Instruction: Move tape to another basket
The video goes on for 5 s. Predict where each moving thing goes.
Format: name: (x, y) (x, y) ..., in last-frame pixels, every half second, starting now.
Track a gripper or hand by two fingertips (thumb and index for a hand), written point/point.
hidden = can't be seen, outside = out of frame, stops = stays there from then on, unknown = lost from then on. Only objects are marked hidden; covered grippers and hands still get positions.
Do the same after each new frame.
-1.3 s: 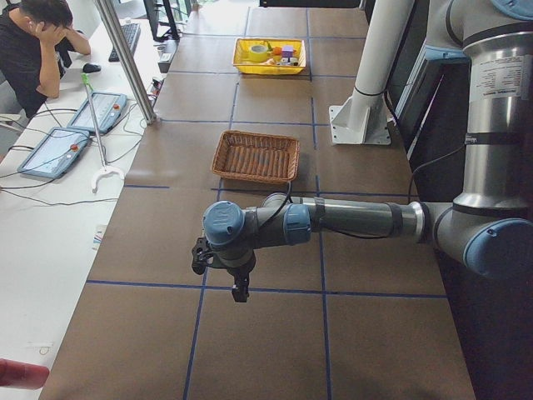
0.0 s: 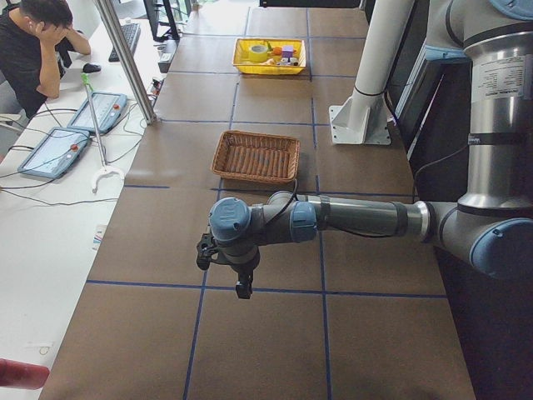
yellow tape roll: (258, 53) (258, 53) (258, 53) (258, 53) (258, 53) (258, 53) (258, 51) (257, 48) (254, 39) (253, 29) (263, 34)
hand on the left: (32, 23)/(43, 22) (31, 22)/(41, 17) (30, 21)/(38, 13) (29, 19)/(35, 8) (28, 19)/(32, 8) (28, 18)/(28, 8) (28, 19)/(28, 8) stops
hand on the right: (63, 28)/(55, 24) (57, 22)/(49, 17) (52, 17)/(43, 10) (46, 12)/(37, 3) stops
robot's left gripper: (249, 291)/(253, 260) (249, 293)/(255, 262) (244, 291)/(251, 260) (244, 282)/(251, 253) (241, 279)/(247, 249) (241, 279)/(247, 249) (241, 279)/(247, 249) (241, 277)/(247, 247) (234, 261)/(240, 232) (215, 216)/(218, 188) (218, 170)/(218, 144)
robot's right gripper: (264, 11)/(264, 5) (264, 13)/(263, 8) (261, 28)/(258, 22) (256, 42)/(251, 36) (256, 48)/(251, 42) (257, 51)/(253, 46) (258, 53)/(254, 49) (257, 52)/(255, 50) (251, 38)/(250, 37) (252, 31)/(252, 31) (262, 41)/(262, 41)

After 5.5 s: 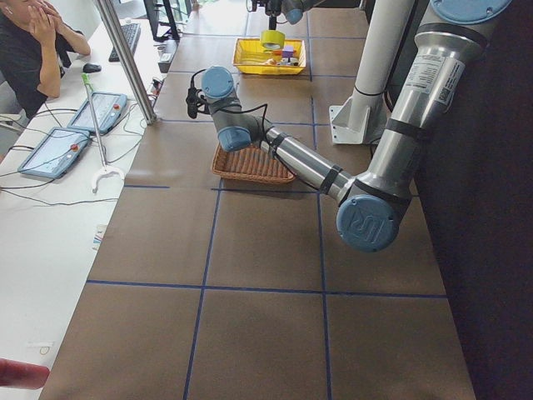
yellow tape roll: (272, 40) (278, 35) (284, 30) (290, 25) (292, 24) (294, 24) (295, 23) (295, 23) (290, 30) (282, 42) (274, 59)
robot's left gripper: (226, 132)/(227, 108) (245, 93)/(243, 68) (265, 57)/(261, 31) (276, 40)/(270, 15) (288, 34)/(281, 10) (293, 29)/(287, 5) (293, 24)/(288, 3) (291, 14)/(290, 12) (292, 12)/(292, 12) (285, 19)/(285, 19) (269, 50)/(269, 50)
robot's right gripper: (271, 45)/(271, 47) (278, 47)/(277, 49) (288, 44)/(287, 48) (290, 38)/(291, 42) (290, 37)/(291, 41) (293, 37)/(293, 41) (295, 38)/(296, 42) (294, 35)/(295, 44) (294, 26)/(295, 46) (290, 26)/(292, 45) (273, 28)/(275, 45)

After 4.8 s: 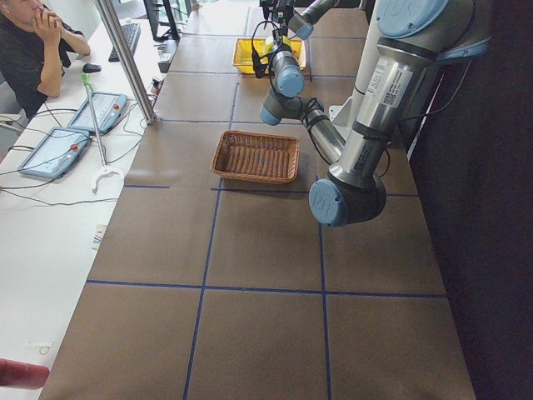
yellow tape roll: (277, 49) (267, 76) (257, 104) (257, 127) (261, 144) (261, 150) (262, 156) stops
hand on the left: (35, 21)/(38, 10) (35, 21)/(39, 10) (36, 22)/(39, 11) (36, 22)/(39, 11) (36, 22)/(39, 11) (36, 22)/(40, 12) (37, 22)/(41, 12) (34, 22)/(38, 12) (27, 21)/(29, 12) (21, 20)/(21, 11) (21, 20)/(22, 11)
hand on the right: (48, 17)/(42, 9) (48, 18)/(42, 10) (48, 18)/(42, 10) (48, 18)/(42, 10) (48, 18)/(43, 10) (49, 19)/(43, 11) (50, 19)/(44, 11) (51, 20)/(46, 13) (54, 21)/(49, 16) stops
robot's left gripper: (275, 39)/(275, 39) (259, 70)/(259, 69) (253, 96)/(253, 96) (255, 120)/(255, 120) (258, 139)/(258, 139) (260, 149)/(260, 149) (261, 151)/(261, 150) (260, 151)/(257, 142) (243, 145)/(241, 127) (220, 180)/(226, 160) (203, 231)/(218, 208)
robot's right gripper: (280, 26)/(281, 44) (262, 32)/(264, 45) (254, 38)/(257, 46) (253, 40)/(256, 47) (252, 41)/(255, 48) (252, 43)/(256, 49) (253, 44)/(256, 50) (252, 44)/(255, 50) (243, 32)/(248, 36) (244, 19)/(247, 18) (258, 7)/(256, 2)

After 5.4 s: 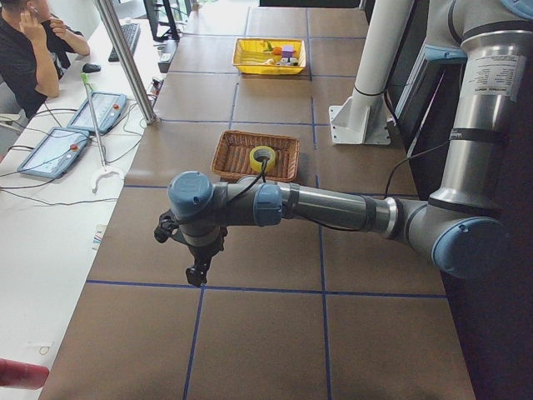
hand on the left: (22, 21)/(23, 11) (22, 19)/(23, 10) (22, 18)/(24, 8) (23, 18)/(25, 7) (24, 20)/(25, 10) (24, 21)/(24, 12) (24, 19)/(25, 8) (32, 21)/(36, 13) (41, 22)/(48, 19) (46, 22)/(56, 21) (48, 20)/(61, 18)
robot's left gripper: (205, 281)/(220, 252) (212, 306)/(223, 274) (214, 299)/(220, 267) (235, 290)/(238, 259) (242, 288)/(249, 258) (247, 292)/(253, 261) (254, 295)/(257, 264) (255, 294)/(259, 263) (255, 296)/(257, 266) (253, 301)/(255, 271) (248, 297)/(251, 267)
robot's right gripper: (266, 4)/outside (270, 6)/(267, 0) (270, 10)/(267, 5) stops

